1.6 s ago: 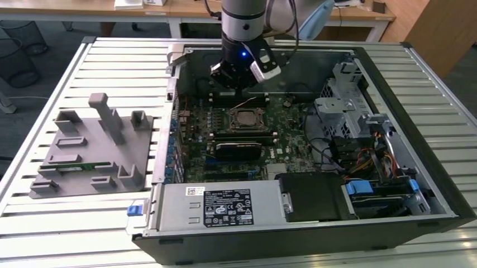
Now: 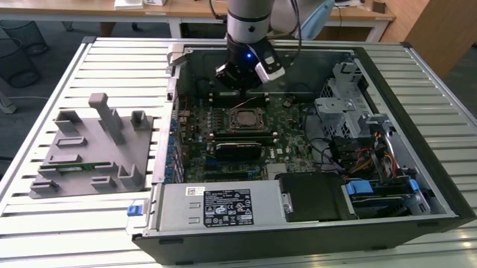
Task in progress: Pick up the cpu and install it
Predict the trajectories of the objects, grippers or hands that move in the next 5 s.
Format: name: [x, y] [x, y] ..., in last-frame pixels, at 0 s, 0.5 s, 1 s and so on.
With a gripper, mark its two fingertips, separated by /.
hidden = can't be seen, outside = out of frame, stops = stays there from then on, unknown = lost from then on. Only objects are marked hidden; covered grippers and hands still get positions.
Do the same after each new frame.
gripper: [241, 102]/[241, 102] [242, 102]/[242, 102] [243, 102]/[243, 102] [245, 103]/[245, 103] [247, 104]/[247, 104] [249, 105]/[249, 105] [250, 106]/[250, 106] stops

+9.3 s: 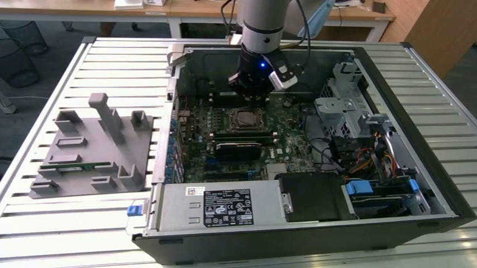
gripper: [250, 109]/[250, 109] [251, 111]/[250, 111] [251, 112]/[250, 112] [251, 109]/[251, 109] [249, 107]/[249, 107] [247, 105]/[246, 105] [245, 103]/[245, 103] stops

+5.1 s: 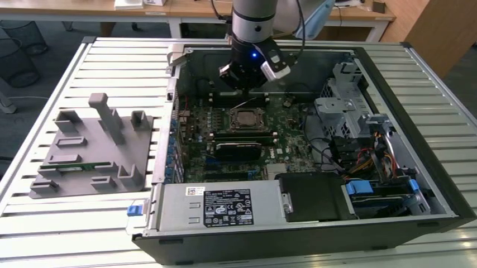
gripper: [243, 102]/[243, 102] [245, 101]/[245, 101] [247, 102]/[247, 102] [248, 104]/[248, 104] [249, 105]/[249, 105] stops

